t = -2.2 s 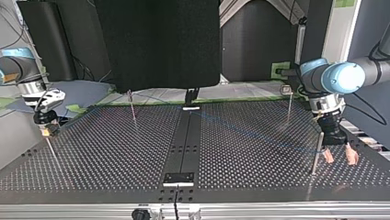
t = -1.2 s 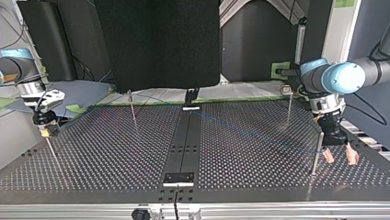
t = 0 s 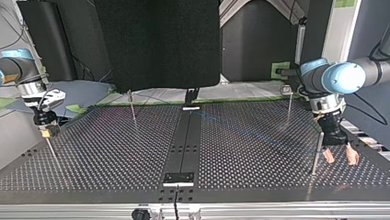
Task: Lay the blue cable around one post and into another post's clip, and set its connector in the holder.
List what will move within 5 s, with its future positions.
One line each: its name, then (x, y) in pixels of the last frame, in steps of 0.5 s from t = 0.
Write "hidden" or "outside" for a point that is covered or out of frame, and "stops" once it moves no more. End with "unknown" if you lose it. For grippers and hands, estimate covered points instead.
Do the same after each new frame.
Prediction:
robot's left gripper: (338, 154) (338, 154) (338, 154) (338, 154) (338, 153) (335, 152) (323, 142) (326, 138) (324, 126) (326, 110) (351, 114)

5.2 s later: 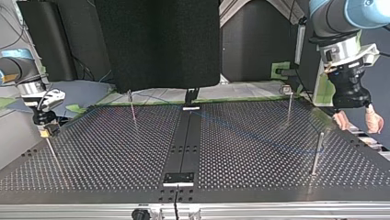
robot's left gripper: (355, 118) (336, 131) (322, 135) (310, 119) (298, 105) (300, 104) (313, 101) (328, 104) stops

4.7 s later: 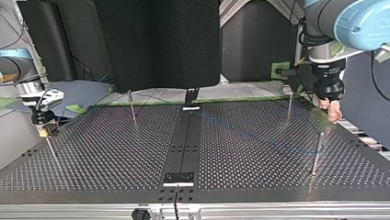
robot's left gripper: (329, 104) (317, 103) (274, 91) (259, 75) (248, 56) (239, 35) (230, 22) (220, 20) (216, 25) (212, 30) (209, 35)

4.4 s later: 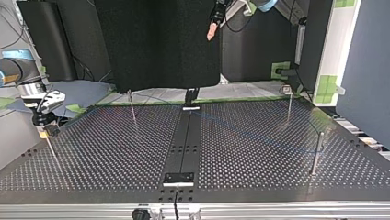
robot's left gripper: (213, 29) (210, 34) (208, 38) stops

